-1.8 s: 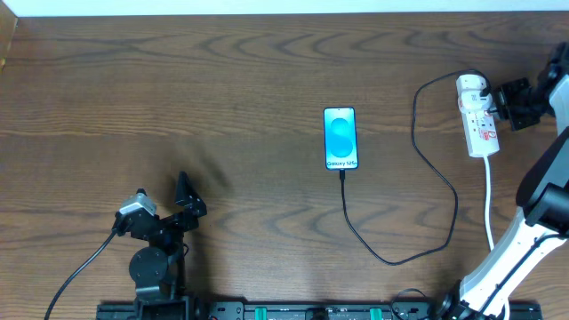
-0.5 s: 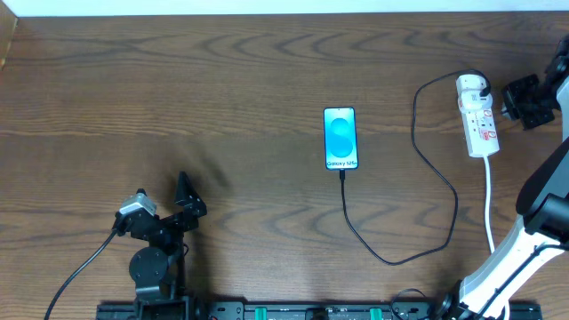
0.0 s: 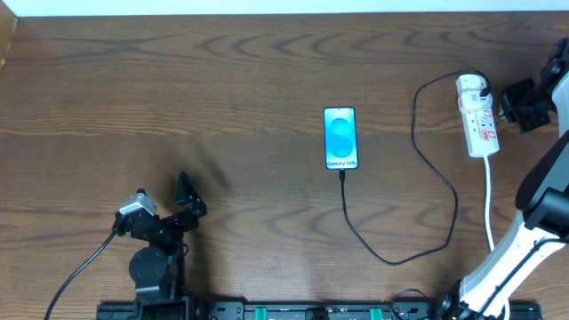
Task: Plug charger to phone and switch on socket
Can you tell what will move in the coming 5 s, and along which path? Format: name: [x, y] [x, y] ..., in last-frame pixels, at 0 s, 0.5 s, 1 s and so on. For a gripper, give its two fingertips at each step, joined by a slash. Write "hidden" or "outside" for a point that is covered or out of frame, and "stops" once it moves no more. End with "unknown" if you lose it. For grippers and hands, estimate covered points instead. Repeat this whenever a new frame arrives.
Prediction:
robot's right gripper: [501, 117]/[501, 117] [494, 110]/[494, 110] [485, 114]/[485, 114] [523, 107]/[523, 107] [520, 28]/[520, 28] [474, 101]/[474, 101] [471, 118]/[533, 124] [465, 123]/[526, 129] [464, 117]/[524, 123] [480, 119]/[545, 127] [456, 182]/[512, 189]

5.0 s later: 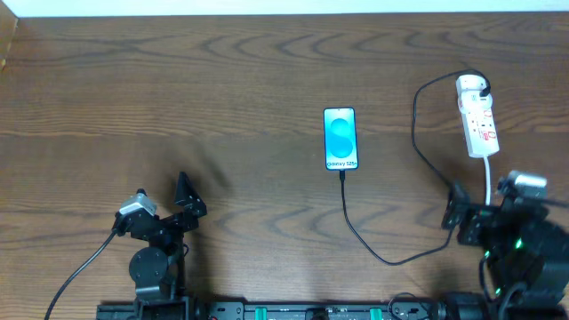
robot's left gripper: [143, 190]/[182, 174] [143, 190]/[182, 174] [143, 190]/[182, 174] [143, 190]/[182, 174] [143, 190]/[182, 174] [143, 190]/[182, 174] [143, 190]/[182, 174] [145, 189]/[185, 175] [150, 186]/[194, 177] stops
robot's right gripper: [456, 182]/[512, 189] [429, 192]/[478, 192] [413, 190]/[458, 187] [414, 180]/[459, 176] [412, 181]/[458, 176] [407, 183]/[451, 176] stops

